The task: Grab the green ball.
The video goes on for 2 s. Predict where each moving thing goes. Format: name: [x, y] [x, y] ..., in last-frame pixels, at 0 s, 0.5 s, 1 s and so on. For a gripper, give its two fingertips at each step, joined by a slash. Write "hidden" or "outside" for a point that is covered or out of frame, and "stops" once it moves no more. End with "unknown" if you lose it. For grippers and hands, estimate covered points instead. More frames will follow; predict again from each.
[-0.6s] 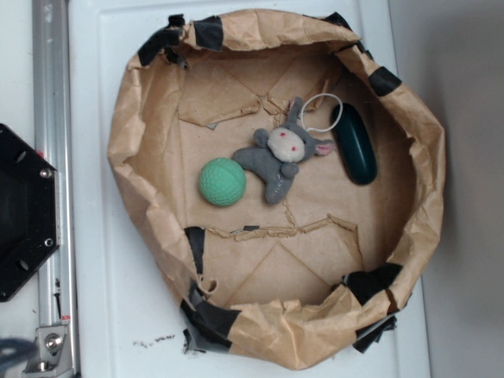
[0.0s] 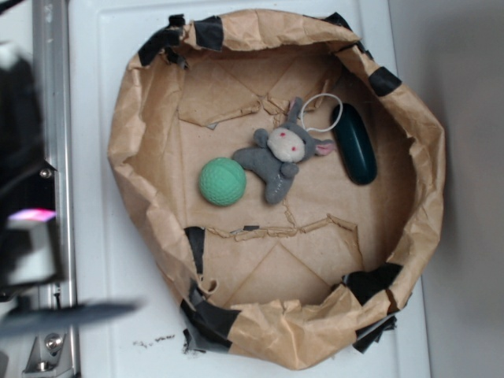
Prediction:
robot's right gripper: [31, 118]/[36, 242] [249, 99]/[267, 185] [237, 162]/[243, 229] [210, 171]/[206, 219] [222, 153]/[220, 199]

